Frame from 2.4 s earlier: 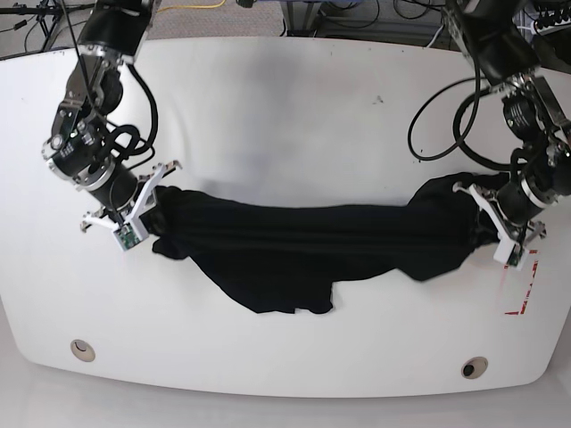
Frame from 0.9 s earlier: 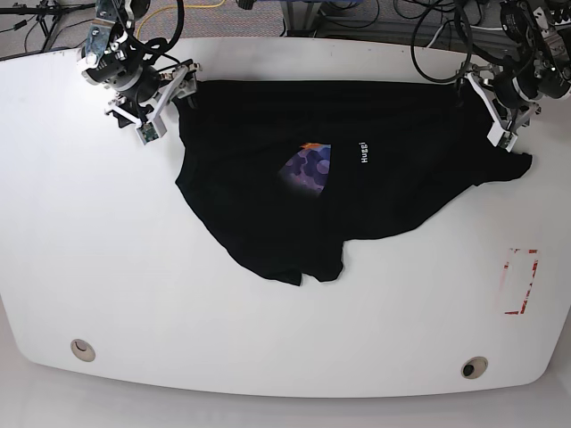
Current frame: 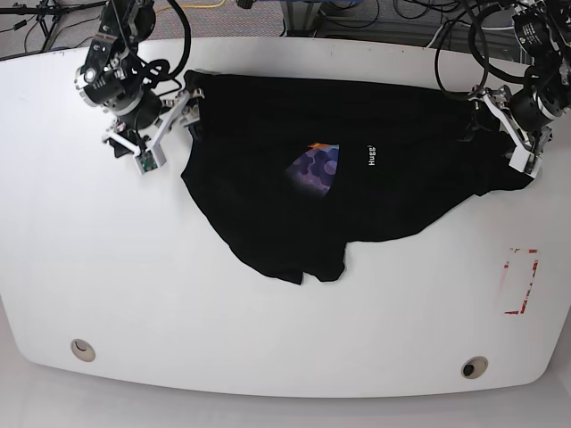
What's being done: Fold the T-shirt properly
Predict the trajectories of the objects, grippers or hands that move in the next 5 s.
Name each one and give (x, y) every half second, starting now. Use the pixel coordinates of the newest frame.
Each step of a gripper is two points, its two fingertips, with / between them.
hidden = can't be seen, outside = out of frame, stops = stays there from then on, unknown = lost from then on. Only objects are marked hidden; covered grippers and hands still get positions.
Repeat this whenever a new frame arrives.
black T-shirt: (323, 162) (323, 162) (323, 162) (323, 162) (324, 162) (324, 162) (324, 162) (325, 163) (327, 168) (330, 245) (333, 321)
robot's left gripper: (489, 158)/(460, 146) (538, 181)/(508, 172) outside/(562, 189) outside/(567, 185) outside/(553, 185) (544, 174)/(523, 185) (529, 191)/(506, 198) (513, 190)/(512, 190) (519, 203)/(517, 203) (557, 275)/(555, 275) outside
robot's right gripper: (198, 139)/(158, 154) (200, 197)/(162, 207) (215, 210)/(180, 215) (254, 206)/(220, 215) (238, 210)/(231, 212) (235, 210)/(233, 211) (235, 207)/(234, 207) (236, 206)/(234, 206) (224, 233)/(222, 233) (183, 280)/(181, 281) (136, 393)/(134, 394)

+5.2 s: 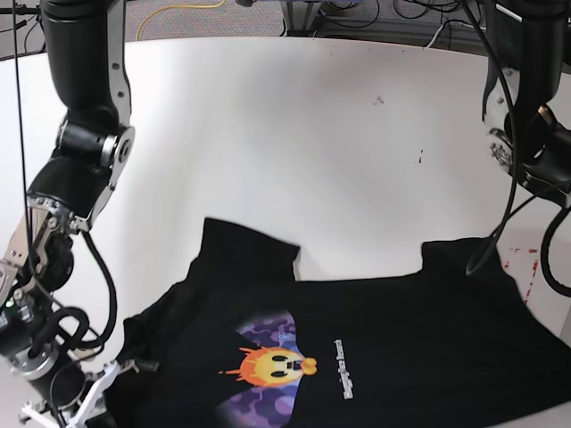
black T-shirt: (335, 352) (344, 394) (341, 391) (336, 381) (331, 408) (323, 386) (314, 305) (304, 250) (304, 230) (305, 209) (302, 197)
robot's left gripper: outside outside outside outside outside outside (543, 345)/(541, 345) (516, 243)/(514, 242) (507, 191)/(506, 191) (511, 166)/(509, 166) (501, 161)/(499, 160)
robot's right gripper: outside outside outside outside outside outside (103, 336)/(101, 337) (137, 240)/(135, 241) (145, 199)/(143, 200) (151, 153)/(150, 154) (155, 130)/(153, 131)

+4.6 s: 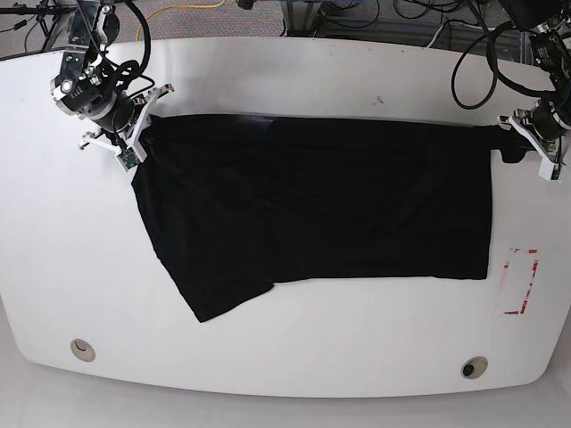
black T-shirt: (305, 205) (302, 195) stops
robot's left gripper: (511, 162)/(510, 162) (499, 158)/(497, 158) (515, 157)/(488, 151) (557, 200)/(527, 194) (519, 195)/(488, 187) (515, 156)/(485, 148) (502, 134)/(472, 124) (506, 137)/(477, 130) (517, 131)/(488, 126) (500, 138)/(476, 134) (481, 141)/(477, 140)
robot's right gripper: (152, 147)/(151, 148) (156, 127)/(154, 128) (181, 109)/(138, 133) (192, 142)/(149, 163) (182, 137)/(141, 153) (170, 124)/(130, 138) (174, 117)/(135, 129) (174, 118)/(135, 130) (174, 114)/(136, 126) (175, 115)/(136, 126) (172, 122)/(139, 131)

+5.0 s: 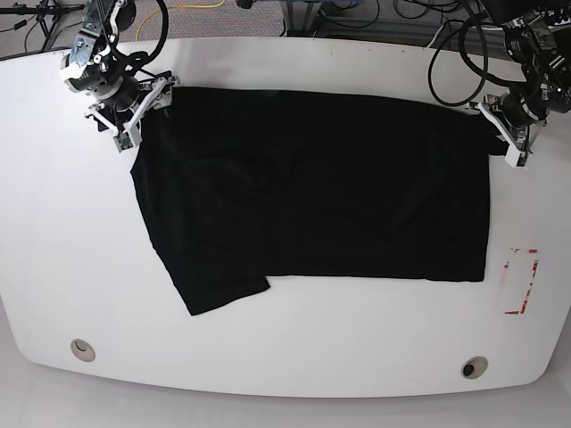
black T-shirt: (302, 191) (306, 189) (309, 187) (310, 180) (307, 166) (305, 152) (303, 157) (301, 161) (300, 162) stops
robot's left gripper: (481, 141)/(477, 140) (494, 148)/(490, 147) (493, 145)/(489, 144) (503, 138)/(500, 137) (518, 116)/(514, 114) (521, 99)/(510, 93) (559, 133)/(529, 121) outside/(553, 140) outside outside (569, 217)/(538, 219)
robot's right gripper: (172, 122)/(139, 131) (170, 118)/(146, 125) (166, 120)/(162, 121) (157, 112)/(154, 113) (142, 98)/(138, 99) (138, 90)/(135, 91) (146, 83)/(118, 94) (144, 88)/(115, 100) (144, 91)/(115, 103) (127, 119)/(97, 127) (137, 145)/(106, 152)

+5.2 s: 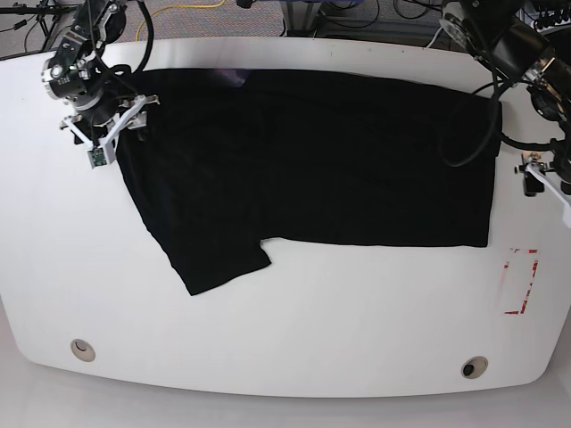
robot's left gripper: (562, 202)/(531, 203) (525, 214)/(493, 208) (516, 240)/(484, 234) (522, 239)/(490, 232) (530, 242)/(500, 239) (522, 246)/(492, 247) (500, 237)/(471, 239) (479, 244)/(450, 246) (460, 240)/(459, 240) (472, 254)/(471, 254) (498, 249)/(497, 249)
robot's right gripper: (145, 143)/(114, 149) (170, 177)/(139, 184) (156, 236)/(129, 239) (164, 238)/(139, 237) (186, 238)/(164, 238) (179, 235)/(176, 235) (179, 235)/(176, 234) (177, 231)/(174, 231) (176, 230)/(174, 230) (159, 236)/(156, 236) (135, 228)/(133, 228)

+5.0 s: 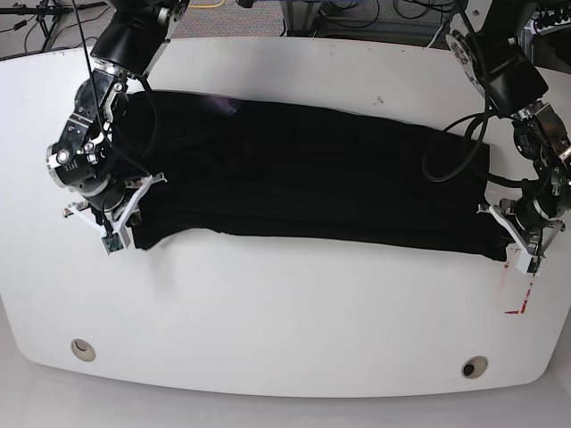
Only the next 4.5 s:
black T-shirt: (303, 176) (305, 151) (302, 144) stops
robot's left gripper: (498, 249)/(497, 249) (500, 212)/(499, 212) (510, 193)/(484, 186) (523, 219)/(491, 210) (519, 221)/(487, 210) (527, 216)/(495, 207) (526, 216)/(494, 207) (525, 206)/(492, 197) (522, 194)/(490, 184) (522, 187)/(490, 178)
robot's right gripper: (135, 228)/(133, 228) (146, 178)/(143, 179) (161, 153)/(136, 161) (178, 159)/(136, 173) (173, 208)/(135, 216) (174, 186)/(137, 193) (170, 192)/(159, 194) (166, 204)/(164, 204) (188, 177)/(187, 177) (220, 137)/(213, 141)

